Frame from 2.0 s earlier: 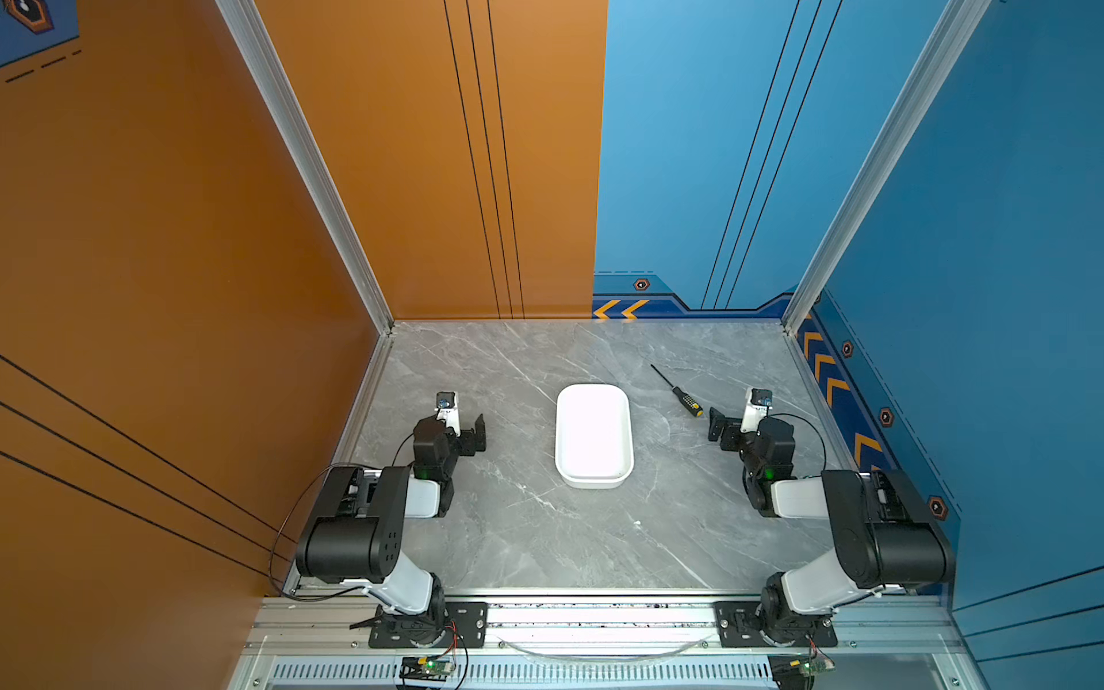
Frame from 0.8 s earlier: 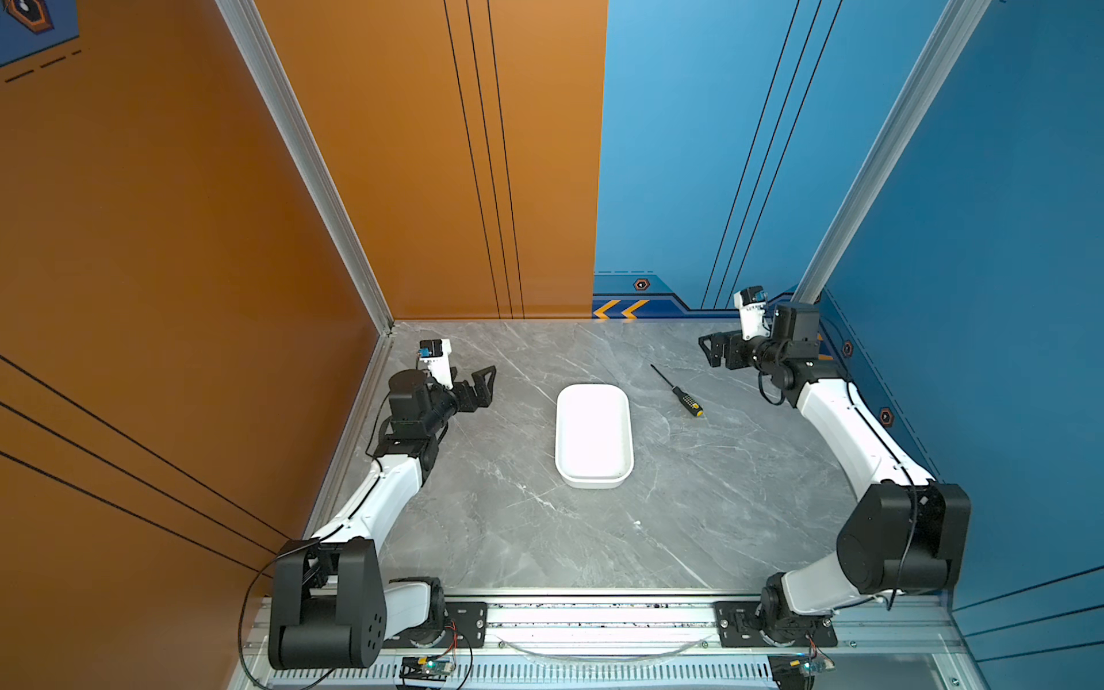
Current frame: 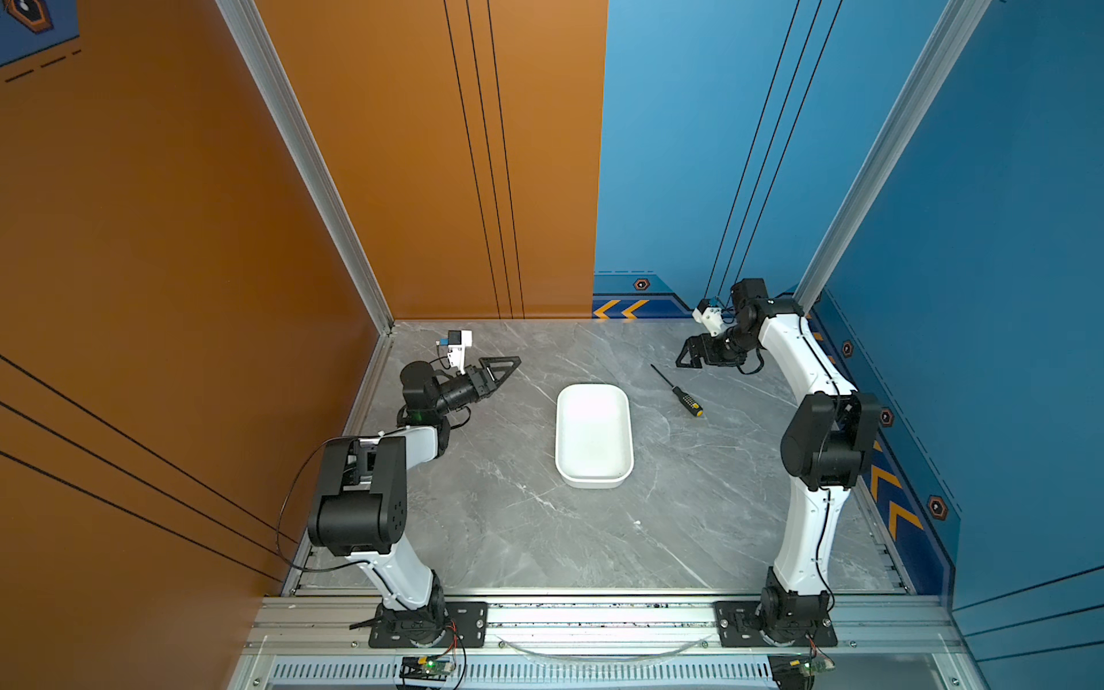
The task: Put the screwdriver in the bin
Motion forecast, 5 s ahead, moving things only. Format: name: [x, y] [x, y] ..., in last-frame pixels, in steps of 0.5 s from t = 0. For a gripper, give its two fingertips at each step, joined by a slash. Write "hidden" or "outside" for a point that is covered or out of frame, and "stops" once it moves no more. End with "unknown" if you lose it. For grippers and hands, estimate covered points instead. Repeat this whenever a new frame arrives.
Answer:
black and yellow screwdriver: [680, 392] [680, 392] [680, 392] [680, 392] [680, 392] [680, 392] [680, 392] [682, 393] [681, 390] [653, 377] [631, 380]
robot's left gripper: [511, 368]/[518, 361] [513, 371]/[515, 361] [509, 381]/[518, 370] [508, 390]/[521, 377] [508, 394]/[523, 381] stops
robot's right gripper: [679, 363]/[706, 362] [679, 380]/[704, 378] [673, 393]/[699, 388] [673, 399]/[696, 395] [675, 400]/[695, 396] [678, 400]/[692, 398] [681, 400]/[689, 398] [682, 400]/[688, 399] [685, 393]/[691, 394] [655, 356]/[661, 359] [627, 400]/[634, 403]

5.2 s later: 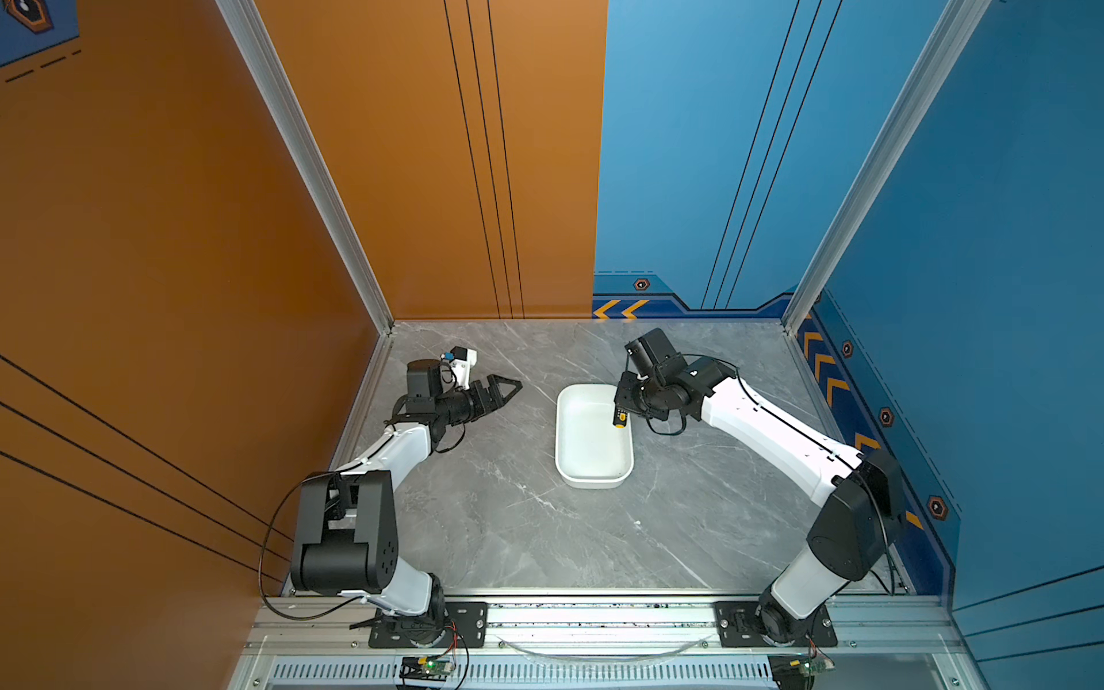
black and yellow screwdriver: [623, 388] [608, 408] [600, 422] [598, 430] [597, 436] stops
robot's left gripper: [501, 396]/[521, 385] [502, 400]/[522, 388] [503, 404]/[524, 393] [506, 411]/[527, 400] [516, 420]/[538, 410] [516, 420]/[538, 410] [516, 421]/[538, 412] [516, 421]/[538, 413] [514, 422]/[537, 413] [498, 413]/[527, 407] [459, 411]/[496, 407]
robot's right gripper: [619, 401]/[626, 404] [602, 424]/[609, 425] [597, 433]/[604, 434] [596, 443]/[604, 444] [595, 448]/[602, 449] [593, 450]/[599, 451] [588, 451]/[595, 452] [586, 451]/[597, 452] [580, 450]/[603, 452] [631, 389]/[658, 386] [716, 426]/[747, 424]

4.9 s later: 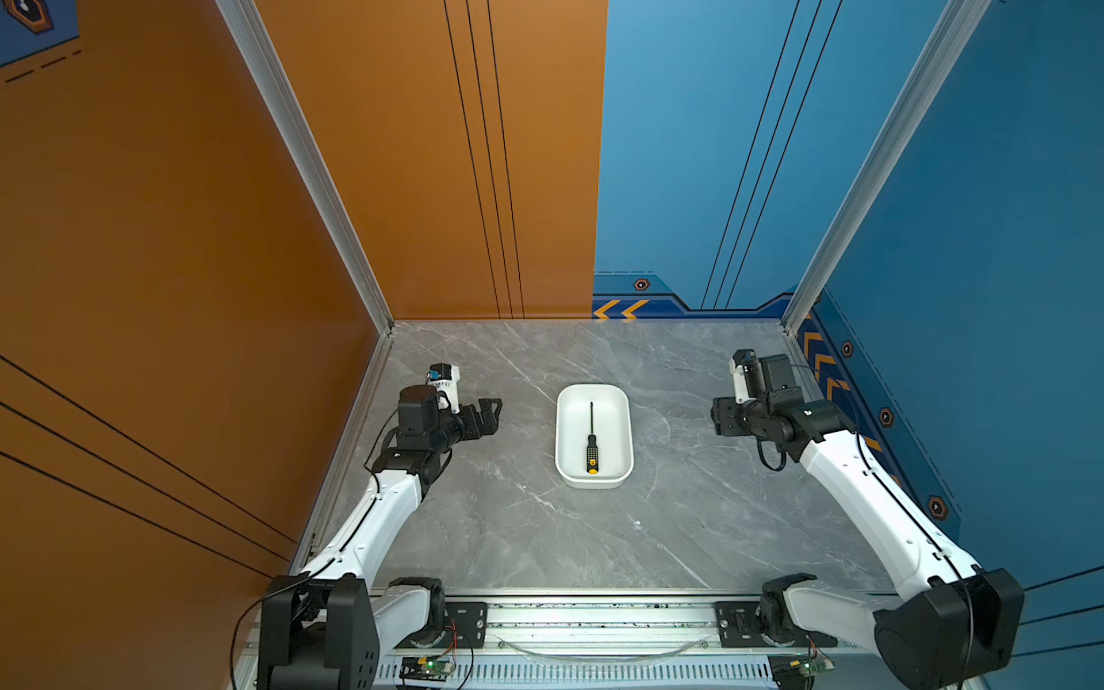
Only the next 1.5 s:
robot's left gripper: [465, 406]/[501, 401] [439, 420]/[479, 419] [431, 421]/[471, 420] [441, 410]/[480, 411]
robot's right gripper: [712, 413]/[743, 411] [726, 429]/[762, 431] [722, 422]/[756, 426] [716, 408]/[757, 412]

